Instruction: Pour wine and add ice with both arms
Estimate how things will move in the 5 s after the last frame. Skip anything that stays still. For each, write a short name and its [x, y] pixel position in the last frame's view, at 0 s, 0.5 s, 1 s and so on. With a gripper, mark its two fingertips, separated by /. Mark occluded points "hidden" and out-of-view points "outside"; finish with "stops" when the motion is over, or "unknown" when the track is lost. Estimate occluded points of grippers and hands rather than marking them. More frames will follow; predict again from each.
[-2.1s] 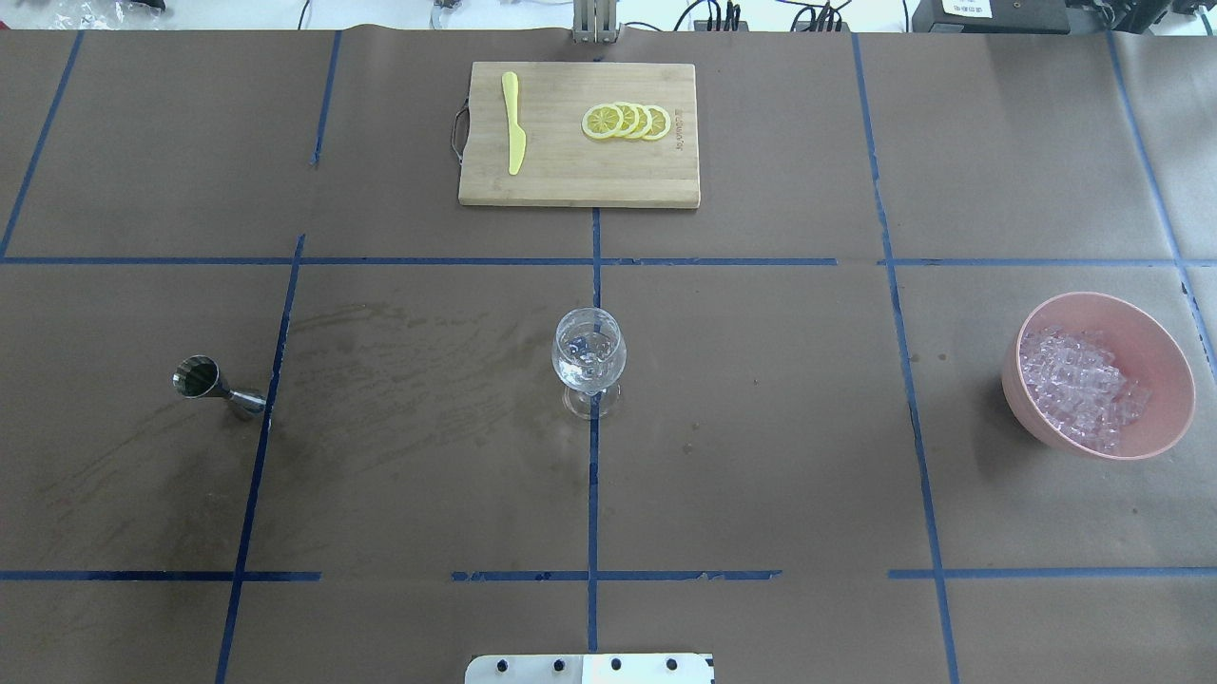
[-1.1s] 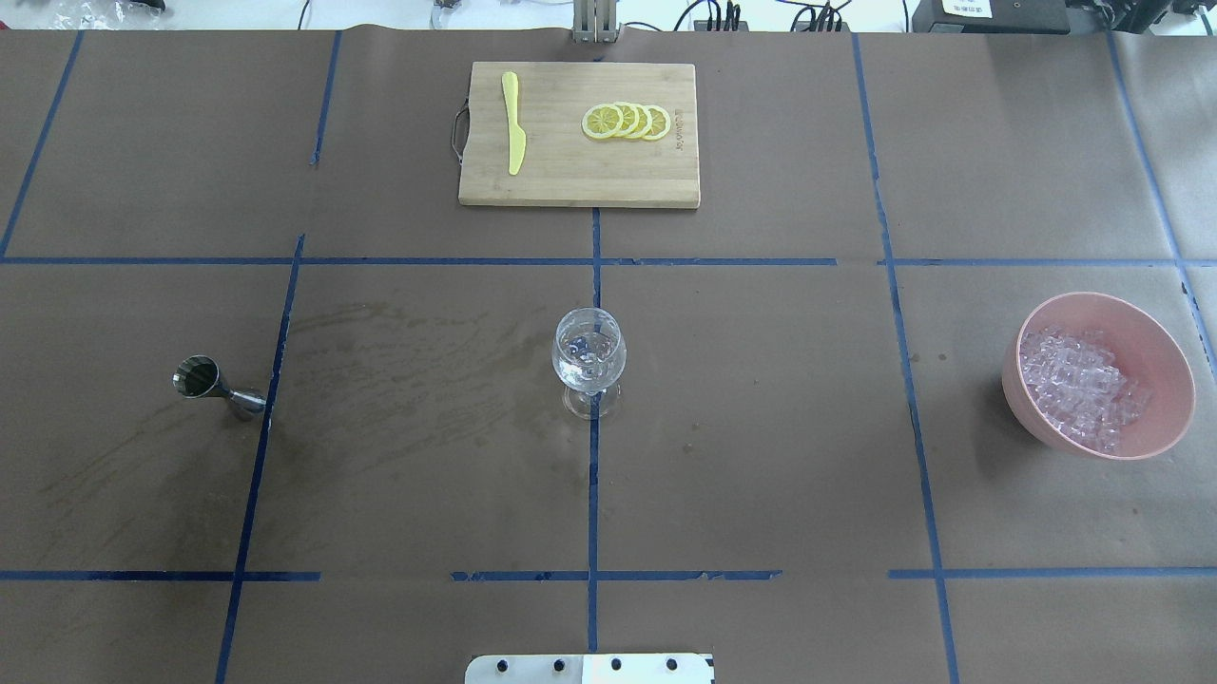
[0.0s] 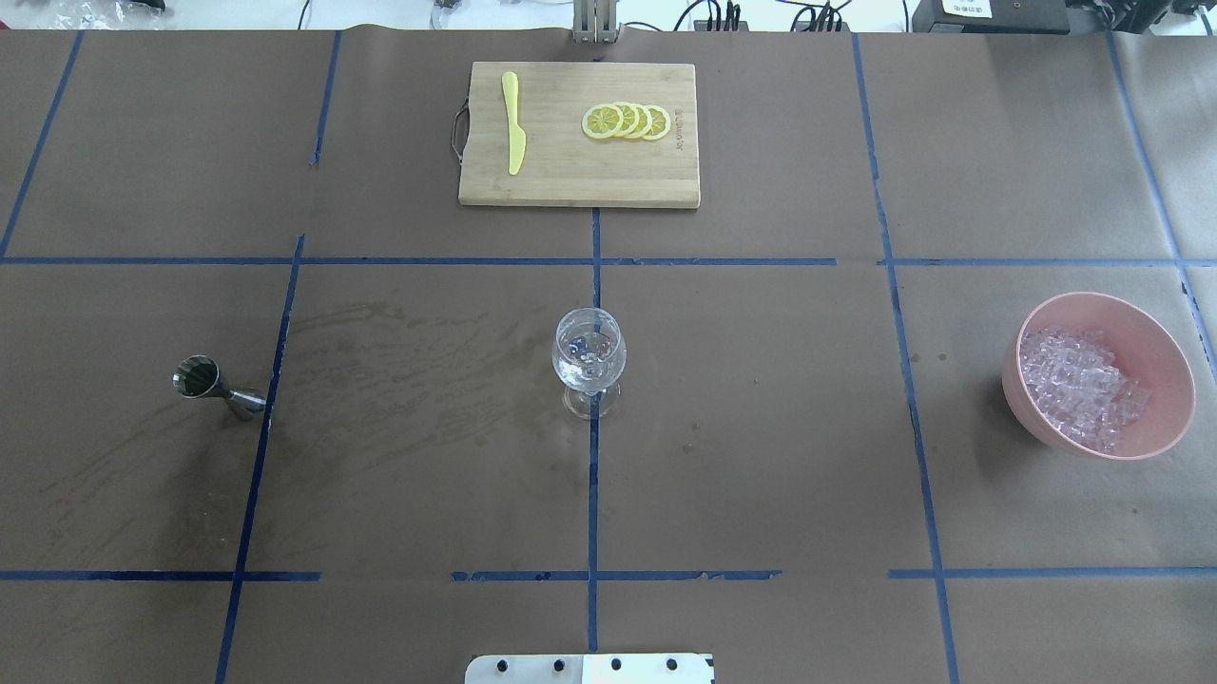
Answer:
robot's left gripper: outside outside outside/[37, 230] [64, 266]/[135, 290] [102, 322]/[179, 341] [138, 349]/[215, 366] [162, 369]/[236, 384] [182, 380]/[253, 395] [199, 383]/[262, 396] [220, 383]/[252, 389] [218, 382]/[250, 388]

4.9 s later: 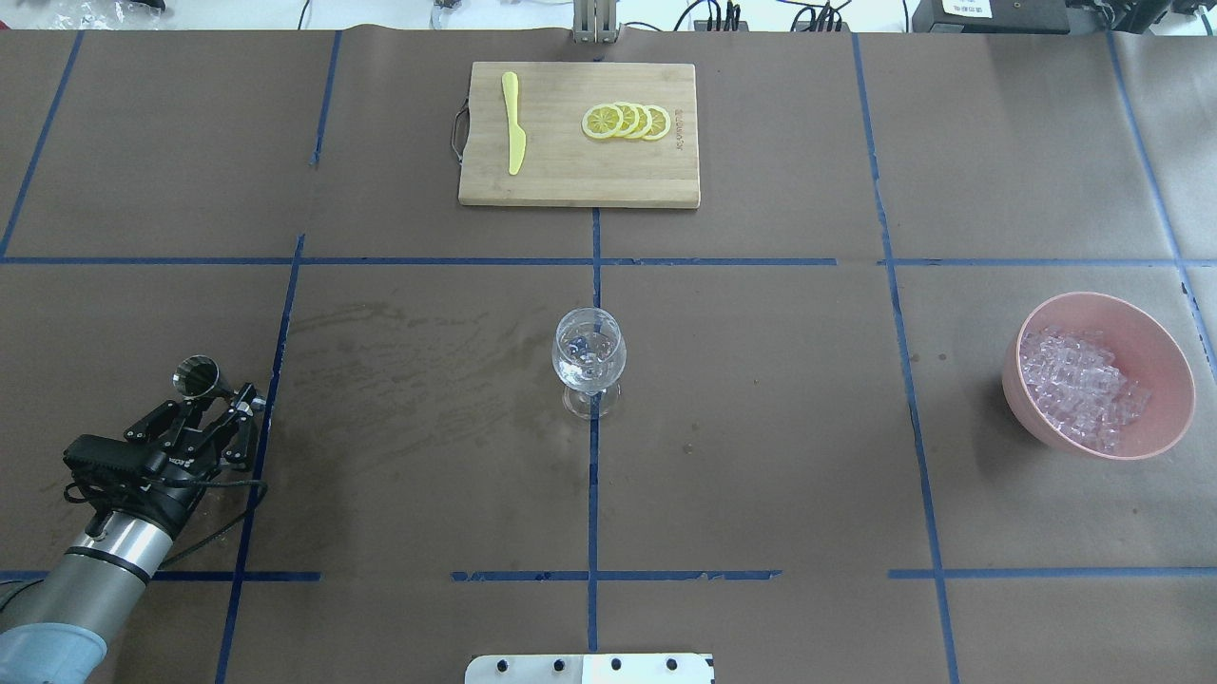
steel jigger: [217, 388] [217, 388] [217, 388] [217, 384] [217, 380] [232, 368] [280, 361] [334, 359] [396, 351] [461, 338] [494, 325]
robot's left gripper: [219, 382]/[251, 388] [217, 381]/[250, 387] [217, 381]/[249, 387] [223, 380]/[239, 383] [226, 376]/[242, 380] [241, 363]/[257, 367] [293, 355]/[309, 361] [345, 352]/[361, 358] [410, 344]/[426, 351] [468, 332]/[486, 340] [490, 316]/[508, 326]

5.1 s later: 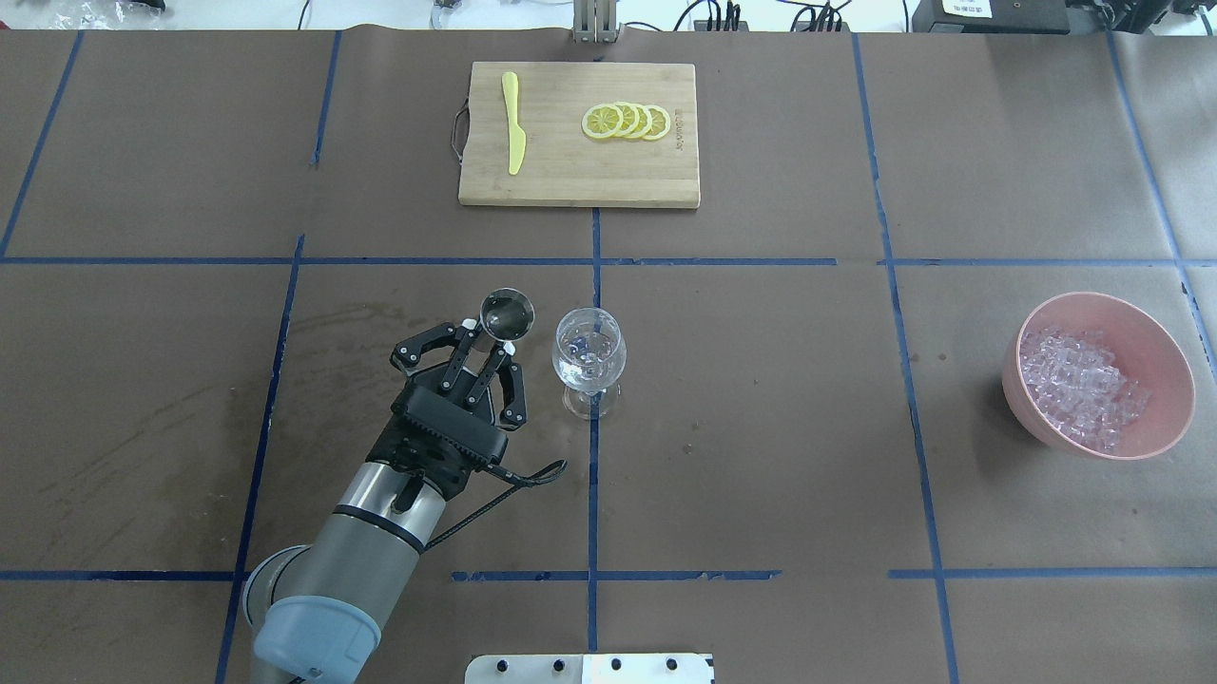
steel jigger: [504, 321] [524, 303] [522, 295] [519, 288] [517, 281] [519, 276] [521, 273] [513, 261] [470, 256] [382, 276] [261, 312]
robot's left gripper: [493, 309]/[510, 320] [506, 287]/[520, 299] [507, 273]/[519, 287] [516, 264]/[524, 278] [512, 258]/[517, 272] [514, 254]/[516, 267] [518, 252]/[519, 265] [508, 236]/[513, 249] [473, 218]/[483, 231] [386, 245]/[400, 258] [256, 280]/[274, 293]

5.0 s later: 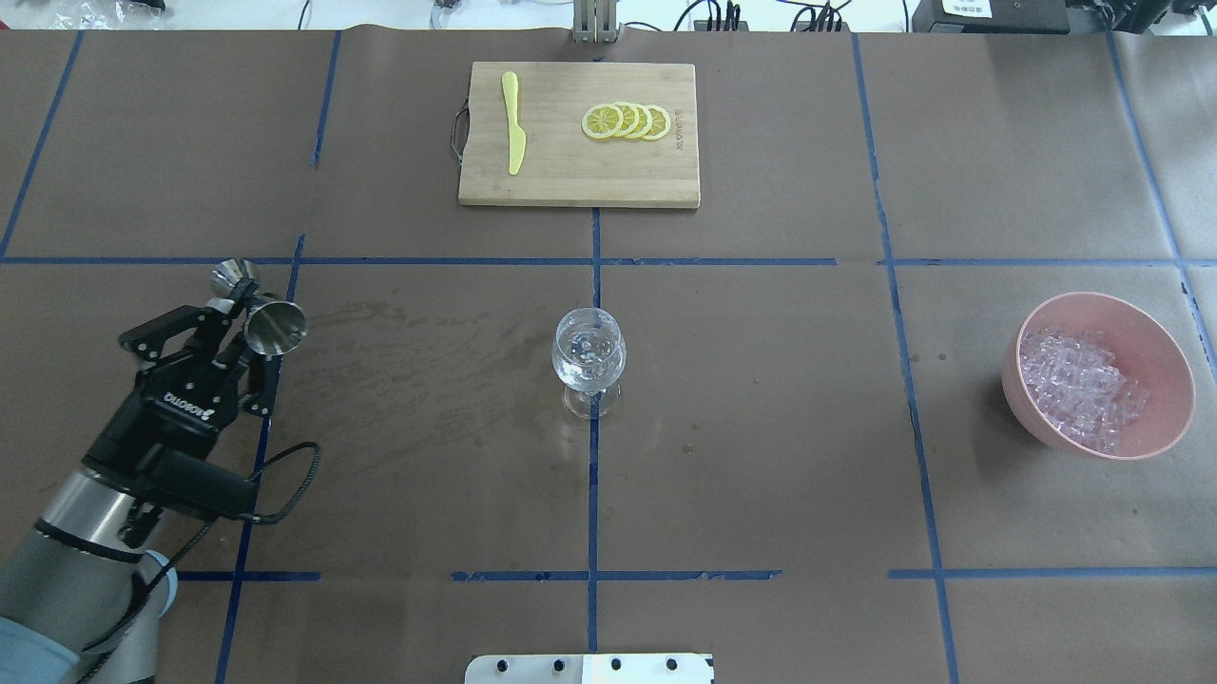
steel jigger: [261, 312] [199, 346] [186, 371] [208, 387] [219, 391] [196, 367] [176, 353] [187, 358] [195, 364] [202, 369] [209, 374]
robot's left gripper: [256, 280]/[274, 293] [180, 320]/[200, 333] [206, 364]/[222, 378] [226, 383]/[240, 394] [243, 390]/[256, 397] [205, 358]/[219, 363] [188, 350]/[203, 354] [195, 356]/[210, 361] [209, 360]/[225, 365] [214, 365]/[229, 370] [220, 371]/[235, 375]

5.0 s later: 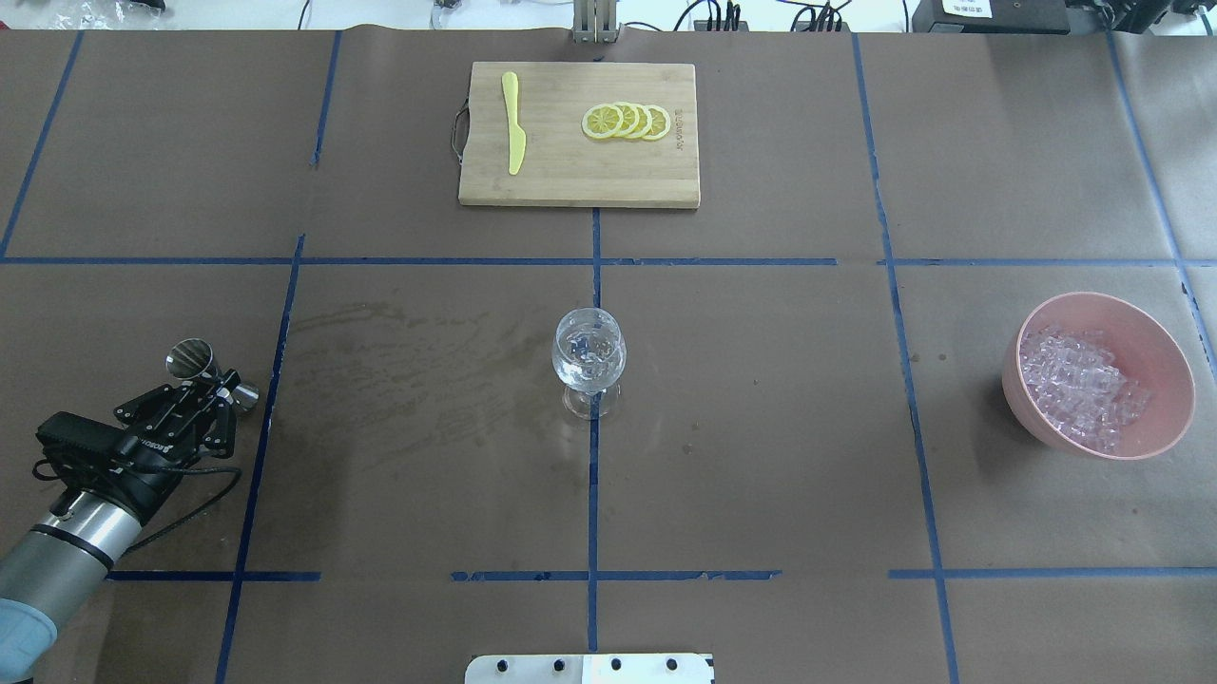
robot's left gripper: [220, 371]/[235, 375] [227, 380]/[242, 384] [228, 382]/[244, 387] [213, 381]/[255, 395] [194, 377]/[260, 397] [186, 354]/[255, 375] [149, 283]/[223, 308] [62, 167]/[141, 206] outside outside outside

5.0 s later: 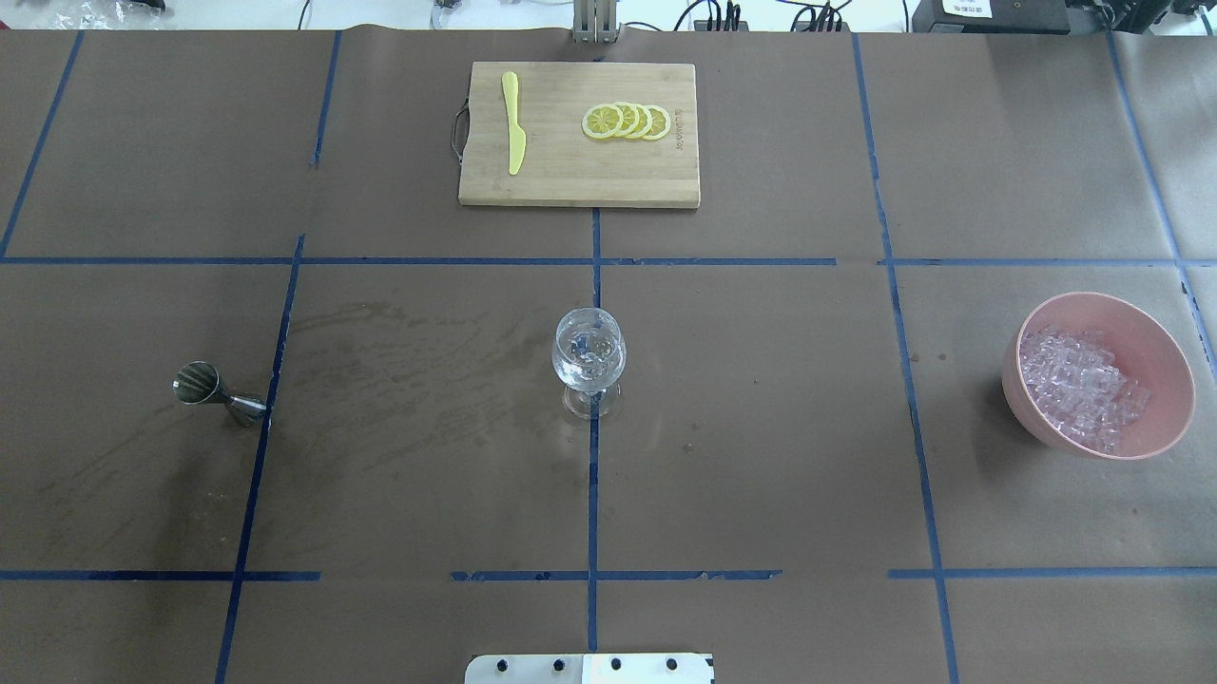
clear ice cube: [1078, 371] [1078, 371] [1078, 371] [1078, 371] [1078, 371] [1077, 370] [1070, 366] [1063, 362] [1027, 336] [911, 285] [820, 276]
robot's right gripper: outside outside [1214, 295]/outside [1099, 327]/[1169, 327] [1072, 347]/[1130, 351] [1073, 371]/[1122, 373] [1076, 379]/[1111, 380] [1068, 373]/[1086, 373] [1022, 332]/[1040, 330] [903, 266]/[924, 264] [752, 277]/[776, 276]

